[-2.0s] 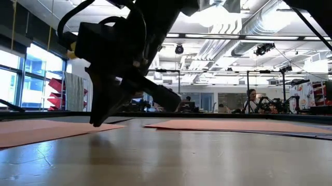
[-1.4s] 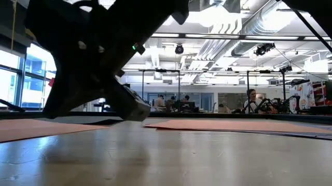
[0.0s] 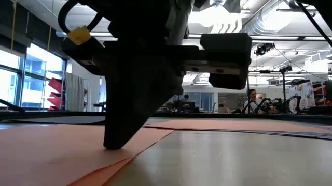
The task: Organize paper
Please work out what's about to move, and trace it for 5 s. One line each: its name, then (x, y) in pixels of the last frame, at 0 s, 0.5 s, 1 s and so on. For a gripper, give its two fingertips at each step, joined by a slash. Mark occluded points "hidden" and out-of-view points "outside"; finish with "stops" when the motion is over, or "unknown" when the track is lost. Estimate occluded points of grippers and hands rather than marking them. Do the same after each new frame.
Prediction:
stack of orange paper: (65, 148) (70, 148) (70, 148) (70, 148) (70, 148) (66, 148) (64, 148) (64, 148) (63, 148) (62, 148) (55, 147)
robot's left gripper: outside outside (29, 46)/(29, 46) (20, 111)/(20, 111) (32, 128)/(32, 128) (33, 129)/(33, 129) (30, 127)/(30, 127) outside outside outside outside
robot's right gripper: (124, 158)/(124, 158) (147, 65)/(147, 65) (259, 61)/(259, 61) (205, 65)/(205, 65) (188, 135)/(188, 135) (162, 137)/(162, 137) (159, 132)/(159, 132) (169, 132)/(169, 132) (153, 143)/(153, 143) (144, 132)/(144, 132) (155, 116)/(155, 116)

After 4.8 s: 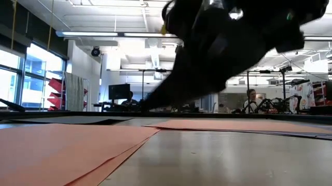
stack of orange paper: (60, 148) (46, 144) (42, 142) (55, 150) (60, 151) (61, 151) (34, 143) (31, 139) (29, 134) (27, 132) (27, 132)
robot's left gripper: outside outside outside outside outside (17, 117)/(17, 117) outside outside outside outside (45, 43)/(45, 43)
robot's right gripper: (142, 109)/(142, 109) (135, 157)/(135, 157) (108, 174)/(108, 174) (132, 160)/(132, 160) (133, 97)/(133, 97) (186, 47)/(186, 47) (194, 53)/(194, 53) (191, 51)/(191, 51) (191, 51)/(191, 51) (187, 42)/(187, 42) (223, 62)/(222, 58)

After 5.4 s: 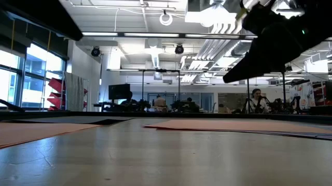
orange paper sheet: (236, 125) (236, 125) (240, 125) (242, 125) (240, 125) (237, 118) (231, 100) (216, 81) (190, 59) (171, 48) (130, 52)
robot's left gripper: (84, 39)/(84, 39) (104, 37)/(104, 37) (103, 39)/(103, 39) (104, 45)/(104, 45) (104, 45)/(104, 45) (103, 48)/(103, 48) (102, 46)/(102, 46) (109, 26)/(101, 38) (140, 37)/(127, 56) (137, 61)/(136, 62) (101, 53)/(101, 53)
robot's right gripper: (224, 80)/(224, 82) (226, 128)/(223, 124) (227, 132)/(227, 132) (226, 108)/(226, 108) (223, 113)/(220, 111) (221, 137)/(219, 135) (221, 108)/(221, 108) (236, 79)/(236, 79) (217, 56)/(217, 56) (211, 50)/(211, 50) (181, 50)/(176, 49)

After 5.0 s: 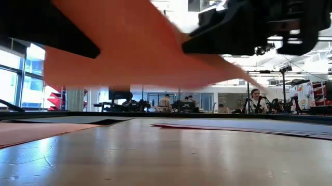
orange paper sheet: (130, 52) (91, 75) (78, 80) (65, 84) (54, 87) (52, 85) (49, 83) (40, 89) (33, 92) (32, 87) (28, 85)
robot's left gripper: (101, 53)/(101, 53) (72, 43)/(72, 43) outside outside outside outside outside outside outside outside outside
robot's right gripper: (181, 50)/(176, 49) (166, 52)/(152, 46) (174, 54)/(157, 48) (171, 72)/(152, 63) (130, 85)/(127, 73) (118, 76)/(116, 65) (67, 97)/(66, 78) (51, 113)/(51, 113) (11, 92)/(11, 92) (29, 88)/(29, 88) (12, 72)/(12, 72)

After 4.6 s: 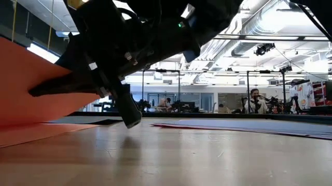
orange paper sheet: (33, 87) (27, 85) (33, 86) (33, 88) (27, 84) (27, 76) (26, 80) (26, 83) (28, 90) (28, 99) (29, 110)
robot's right gripper: (31, 88)/(31, 88) (18, 77)/(18, 77) (33, 87)/(33, 87) (37, 92)/(37, 92) (25, 81)/(25, 81) (26, 73)/(26, 73) (27, 73)/(27, 68) (31, 88)/(27, 70) (31, 87)/(27, 68) (45, 103)/(40, 85) (52, 120)/(50, 104)

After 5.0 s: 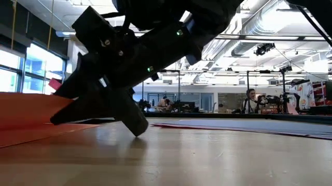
orange paper sheet: (29, 110) (30, 92) (30, 98) (29, 98) (27, 98) (28, 96) (30, 95) (29, 116) (29, 126) (30, 130) (32, 130)
robot's right gripper: (52, 120)/(50, 104) (37, 95)/(40, 87) (37, 100)/(41, 93) (27, 87)/(33, 82) (24, 95)/(34, 87) (14, 92)/(29, 79) (21, 88)/(31, 75) (43, 115)/(43, 96) (42, 121)/(38, 105) (55, 134)/(43, 109) (127, 88)/(112, 82)

